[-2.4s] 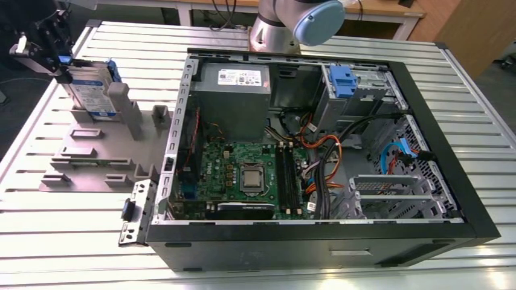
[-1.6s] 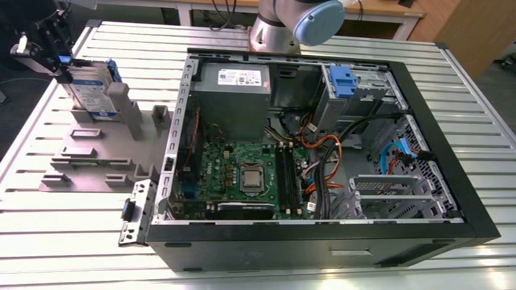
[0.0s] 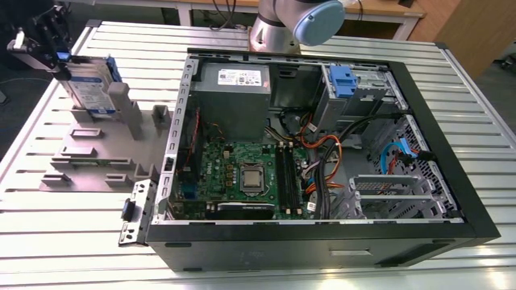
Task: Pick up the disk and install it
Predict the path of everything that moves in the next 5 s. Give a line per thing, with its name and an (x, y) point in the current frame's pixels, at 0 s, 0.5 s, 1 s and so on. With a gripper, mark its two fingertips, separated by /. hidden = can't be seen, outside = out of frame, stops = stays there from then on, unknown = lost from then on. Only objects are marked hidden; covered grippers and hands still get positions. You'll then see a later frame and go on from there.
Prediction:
hard disk in blue caddy: (95, 89) (94, 88) (94, 87) (93, 86) (92, 84) (92, 84) (91, 83) (91, 81) (89, 78) (87, 76) (86, 73)
gripper: (71, 70)/(65, 80) (70, 69)/(64, 78) (70, 67)/(63, 77) (68, 66)/(62, 75) (67, 64)/(61, 73) (67, 64)/(61, 73) (67, 63)/(60, 72) (66, 61)/(59, 70) (64, 58)/(57, 67) (62, 54)/(55, 63) (61, 52)/(54, 61)

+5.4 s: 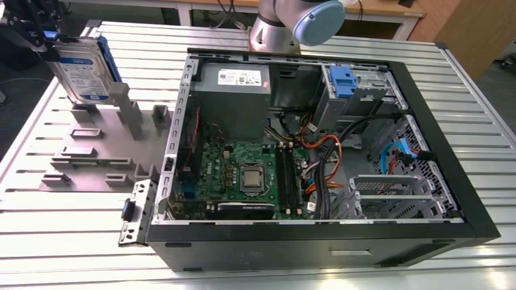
hard disk in blue caddy: (86, 72) (85, 71) (85, 71) (85, 70) (84, 68) (84, 68) (83, 67) (83, 66) stops
gripper: (60, 52)/(53, 61) (59, 50)/(52, 59) (59, 50)/(52, 59) (59, 49)/(51, 58) (58, 47)/(51, 57) (57, 47)/(50, 56) (57, 46)/(49, 55) (56, 45)/(49, 54) stops

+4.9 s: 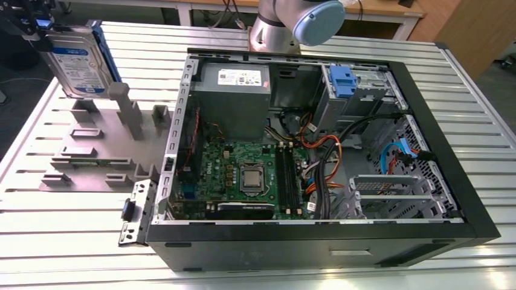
hard disk in blue caddy: (81, 64) (81, 62) (80, 61) (80, 60) (79, 59) (78, 58) (78, 57) (77, 55) stops
gripper: (54, 42)/(47, 51) (54, 41)/(46, 50) (53, 39)/(45, 49) (52, 39)/(45, 48) (52, 38)/(44, 47) (51, 36)/(43, 46) (50, 35)/(42, 44) (49, 33)/(41, 43) stops

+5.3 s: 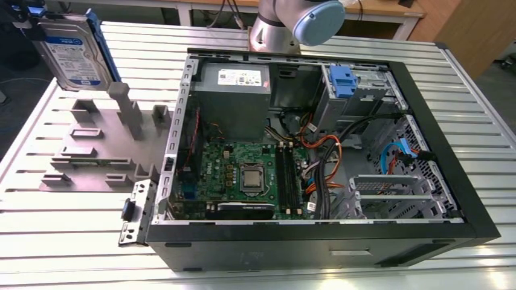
hard disk in blue caddy: (76, 53) (75, 52) (74, 48) (71, 44) (70, 42) (69, 42) (68, 39) (67, 37) (66, 34) (64, 32) (63, 29)
gripper: (48, 31)/(40, 40) (48, 31)/(40, 40) (45, 26)/(37, 35) (41, 20)/(33, 29) (41, 19)/(32, 28) (40, 18)/(32, 27) (39, 17)/(30, 26) (37, 13)/(28, 22) (35, 9)/(26, 18) (33, 6)/(24, 15) (32, 4)/(23, 13)

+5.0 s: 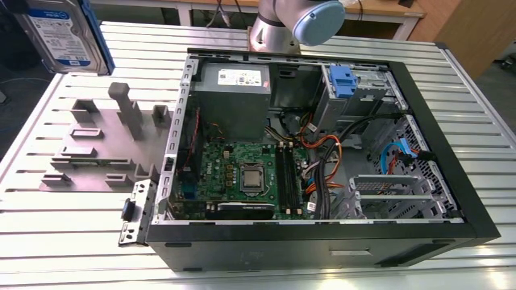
hard disk in blue caddy: (63, 29) (62, 28) (61, 26) (60, 25) (59, 23) (58, 21) (57, 19) (56, 17) (54, 13) (53, 11) (52, 10)
gripper: (32, 4)/(23, 13) (31, 2)/(22, 11) (30, 1)/(21, 10) outside/(20, 8) outside/(18, 6) outside/(17, 5) outside/(16, 3) outside outside outside outside

